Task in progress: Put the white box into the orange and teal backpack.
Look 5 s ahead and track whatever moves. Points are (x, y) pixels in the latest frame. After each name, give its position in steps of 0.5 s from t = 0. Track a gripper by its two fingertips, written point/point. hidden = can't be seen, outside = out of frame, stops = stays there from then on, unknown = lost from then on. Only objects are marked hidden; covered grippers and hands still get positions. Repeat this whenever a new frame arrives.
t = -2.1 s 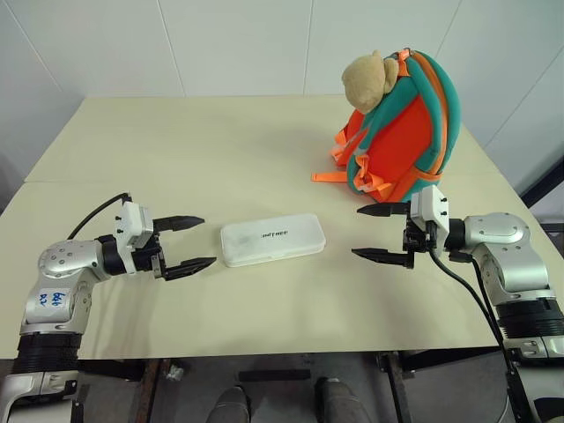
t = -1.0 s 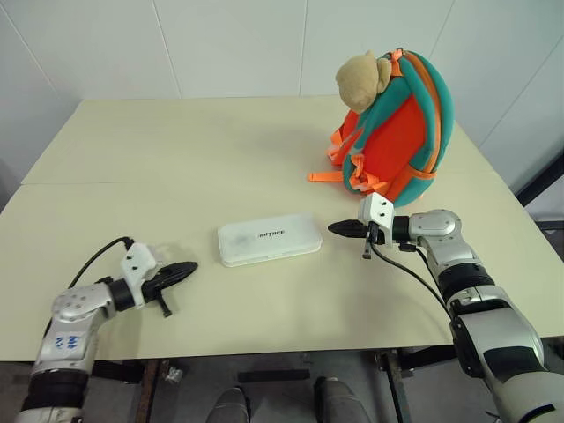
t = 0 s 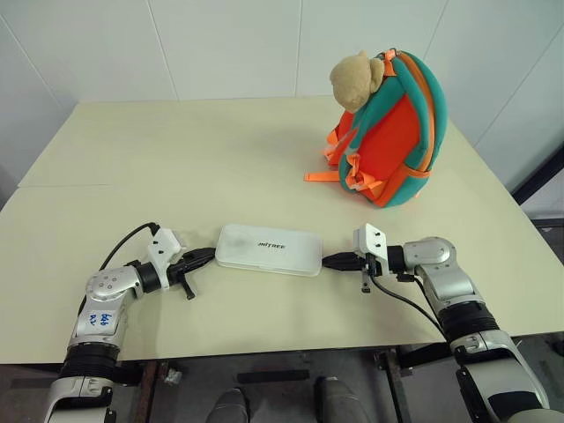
white box: (269, 249) (279, 250) (279, 251) (279, 251) (275, 251) (268, 251) (254, 245) (234, 235) (229, 235) (209, 222) (182, 195)
orange and teal backpack: (397, 131) (397, 131) (397, 131) (397, 131) (397, 131) (397, 131) (394, 131) (388, 129) (374, 127) (337, 146) (324, 195)
tan plush zipper charm: (364, 81) (364, 81) (364, 81) (364, 81) (364, 81) (364, 81) (360, 80) (351, 78) (337, 76) (318, 93) (348, 163)
left gripper: (215, 249)/(216, 253) (224, 255)/(224, 259) (212, 246)/(220, 256) (209, 241)/(225, 249) (239, 250)/(249, 244) (247, 255)/(258, 249) (237, 256)/(246, 252) (221, 250)/(228, 244) (218, 252)/(225, 246) (200, 242)/(206, 235) (171, 227)/(178, 217)
right gripper: (322, 259)/(322, 263) (331, 251)/(331, 256) (340, 243)/(338, 260) (348, 237)/(343, 265) (332, 244)/(324, 269) (326, 230)/(315, 256) (349, 179)/(332, 203) (356, 126)/(337, 145) (327, 126)/(316, 136) (302, 168)/(295, 160) (333, 249)/(329, 244)

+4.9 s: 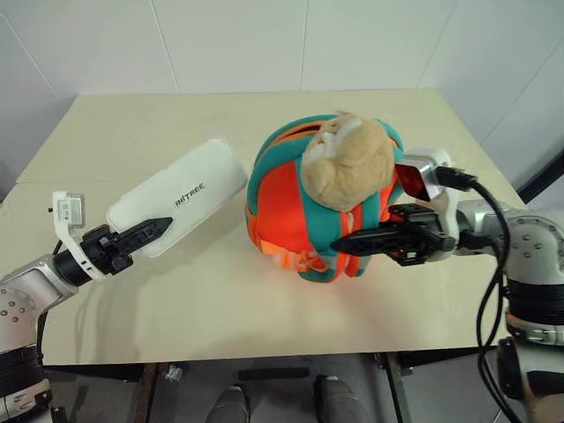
white box: (177, 198) (203, 182) hidden hidden hidden hidden hidden hidden hidden hidden hidden
orange and teal backpack: (323, 196) (331, 195) (332, 196) (332, 197) (331, 197) (327, 196) (325, 195) (317, 191) (309, 188) (311, 194) (303, 194)
tan plush zipper charm: (347, 162) (351, 165) (346, 168) (342, 171) (338, 174) (332, 174) (328, 175) (301, 165) (240, 159) (210, 182) (207, 196)
left gripper: (167, 228)/(174, 219) (186, 223)/(194, 212) (212, 203)/(219, 210) (237, 168)/(240, 197) (261, 133)/(262, 183) (314, 134)/(315, 199) (332, 138)/(336, 205) (294, 133)/(307, 184) (229, 134)/(246, 167) (201, 164)/(218, 185) (198, 182)/(214, 197)
right gripper: (334, 249)/(330, 245) (330, 245)/(325, 240) (326, 247)/(320, 242) (322, 248)/(316, 243) (318, 249)/(312, 244) (312, 246)/(306, 241) (309, 244)/(303, 239) (307, 240)/(301, 235) (306, 240)/(300, 235) (306, 246)/(300, 241) (307, 246)/(301, 241)

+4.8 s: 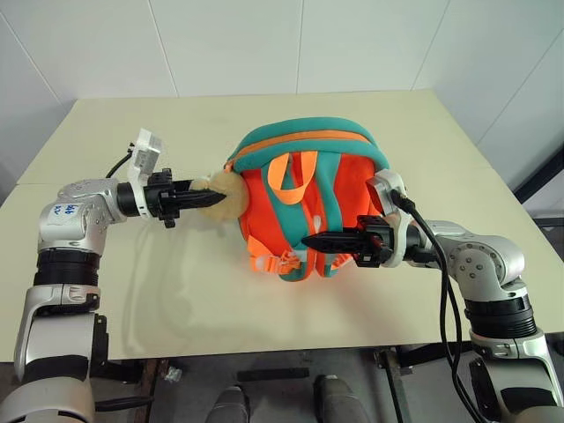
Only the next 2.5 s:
orange and teal backpack: (308, 195) (296, 192) (301, 192) (338, 201) (347, 200) (350, 197)
tan plush zipper charm: (219, 196) (187, 196) (207, 201) (245, 224) (256, 235) (251, 228)
left gripper: (210, 183)/(227, 196) (180, 180)/(194, 199) (205, 188)/(213, 206) (243, 208)/(255, 228) (252, 217)/(265, 241) (247, 209)/(259, 240)
right gripper: (307, 246)/(300, 241) (307, 246)/(301, 241) (308, 246)/(302, 241) (310, 245)/(304, 240) (311, 243)/(304, 238) (318, 240)/(313, 234)

